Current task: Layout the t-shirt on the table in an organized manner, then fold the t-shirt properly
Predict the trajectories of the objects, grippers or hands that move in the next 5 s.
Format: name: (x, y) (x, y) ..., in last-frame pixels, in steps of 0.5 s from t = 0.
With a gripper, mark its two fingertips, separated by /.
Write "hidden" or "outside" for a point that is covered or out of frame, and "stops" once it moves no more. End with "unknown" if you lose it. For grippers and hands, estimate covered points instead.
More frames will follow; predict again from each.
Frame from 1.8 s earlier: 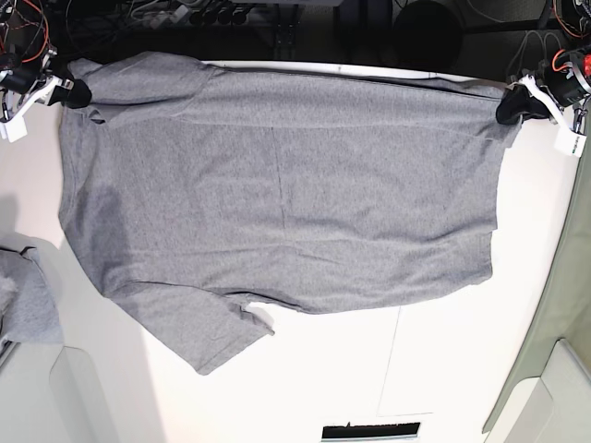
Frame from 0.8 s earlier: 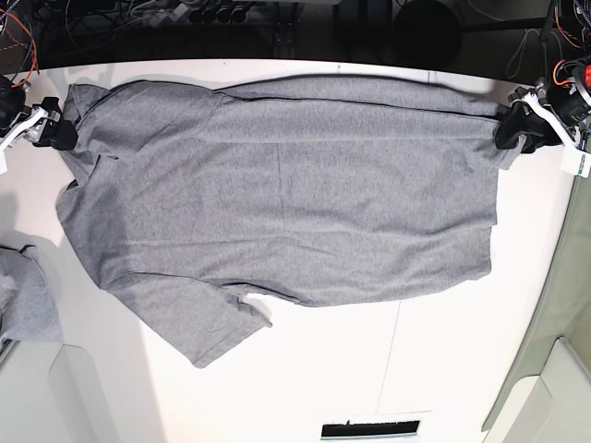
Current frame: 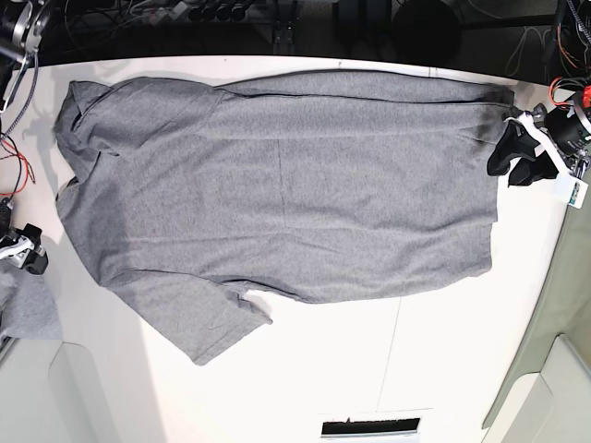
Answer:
grey t-shirt: (272, 196) (272, 196) (272, 196) (270, 187) (268, 178) (266, 170) (267, 168) stops
robot's left gripper: (506, 187)/(482, 175) (519, 224)/(495, 223) (498, 264)/(472, 266) (456, 262)/(454, 262) (469, 269)/(468, 269) (481, 217)/(480, 216) (488, 235)/(487, 235) (454, 281)/(453, 281) (482, 302)/(461, 297) (445, 292)/(425, 289) (423, 270)/(404, 264)
robot's right gripper: (45, 275)/(26, 266) (92, 250)/(73, 241) (111, 252)/(92, 243) (124, 245)/(123, 245) (101, 252)/(99, 252) (75, 207)/(73, 207) (56, 203)/(55, 202) (61, 198)/(59, 198) (64, 248)/(48, 242) (114, 263)/(95, 261) (100, 268)/(81, 263)

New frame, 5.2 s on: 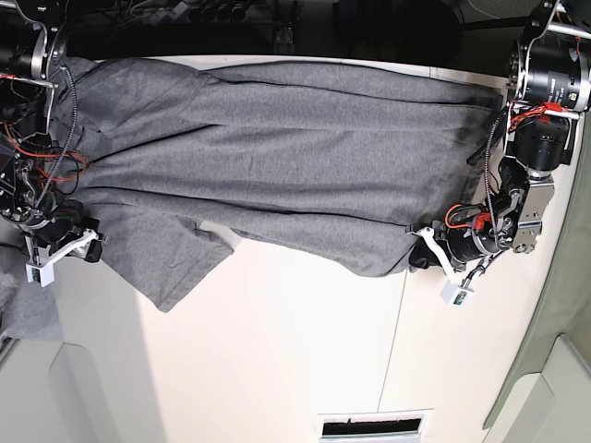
grey t-shirt: (266, 163) (267, 163) (270, 164) (274, 178) (271, 178) (269, 156) (271, 149) stops
robot's left gripper: (409, 264)/(407, 264) (418, 263)/(417, 262) (419, 264)/(418, 263) (446, 292)/(445, 292) (468, 286)/(467, 285) (477, 196)/(476, 196) (455, 188)/(454, 187) (454, 188)/(454, 187) (454, 189)/(453, 189) (457, 185)/(457, 184) (462, 154)/(461, 153)
robot's right gripper: (98, 267)/(79, 262) (97, 259)/(78, 254) (115, 255)/(111, 254) (116, 296)/(115, 296) (95, 326)/(94, 326) (93, 217)/(92, 217) (98, 239)/(76, 236) (117, 259)/(96, 251) (134, 252)/(133, 251) (97, 253)/(97, 253) (85, 178)/(81, 177)

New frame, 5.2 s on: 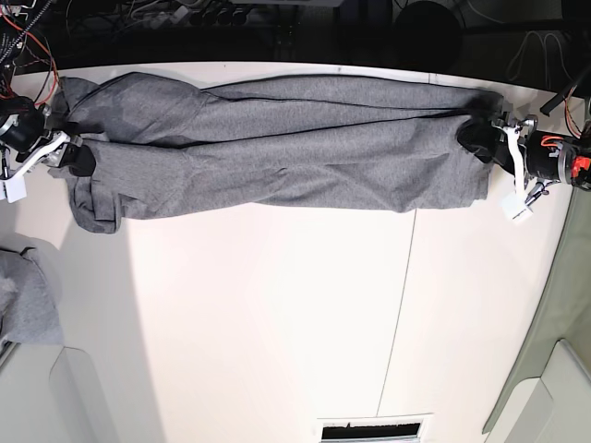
grey t-shirt: (269, 144) (268, 144) (268, 145) (266, 146) (267, 152) (283, 168) (256, 161) (260, 164) (239, 173) (193, 191) (211, 200)
robot's left gripper: (468, 147)/(455, 135) (506, 172)/(488, 167) (490, 153)/(467, 152) (439, 146)/(418, 141) (478, 191)/(475, 190) (451, 235)/(447, 233) (333, 201)/(311, 185) (297, 194)/(271, 174) (285, 202)/(261, 176) (347, 223)/(321, 205) (367, 178)/(340, 163)
robot's right gripper: (91, 177)/(74, 175) (89, 186)/(72, 184) (87, 190)/(71, 187) (99, 187)/(83, 184) (99, 187)/(83, 184) (99, 188)/(82, 184) (107, 184)/(81, 179) (154, 161)/(131, 155) (174, 169)/(172, 168) (60, 233)/(58, 232) (175, 280)/(173, 281)

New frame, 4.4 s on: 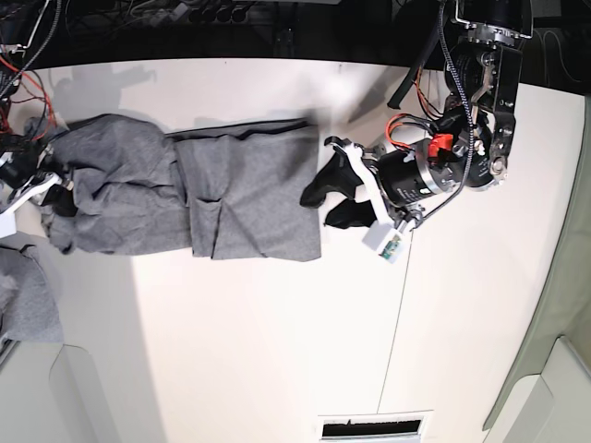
grey t-shirt: (189, 189) (207, 198) (222, 204) (224, 197) (228, 192) (243, 183) (260, 172) (271, 171) (280, 172) (287, 174) (293, 176)
robot's left gripper: (321, 220)/(295, 200) (366, 180)/(340, 165) (367, 181)/(340, 166) (366, 181)/(340, 166) (303, 172)/(302, 172) (212, 122)/(211, 122) (301, 203)/(300, 202) (331, 243)/(331, 243) (322, 152)/(322, 151) (340, 196)/(340, 195) (365, 204)/(364, 204)
robot's right gripper: (79, 218)/(77, 217) (121, 298)/(119, 298) (285, 196)/(254, 220) (317, 231)/(286, 258) (237, 310)/(237, 310) (225, 269)/(225, 269) (223, 180)/(223, 180) (241, 201)/(241, 201) (192, 189)/(192, 189) (266, 156)/(266, 157) (221, 172)/(221, 172)

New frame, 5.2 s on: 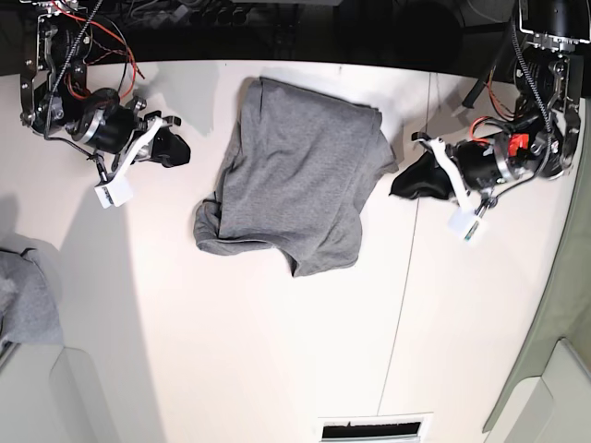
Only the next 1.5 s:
robot's left gripper: (390, 183)/(389, 182) (436, 76)/(435, 75) outside outside
robot's right gripper: (190, 159)/(190, 159) (171, 62)/(171, 63) outside outside

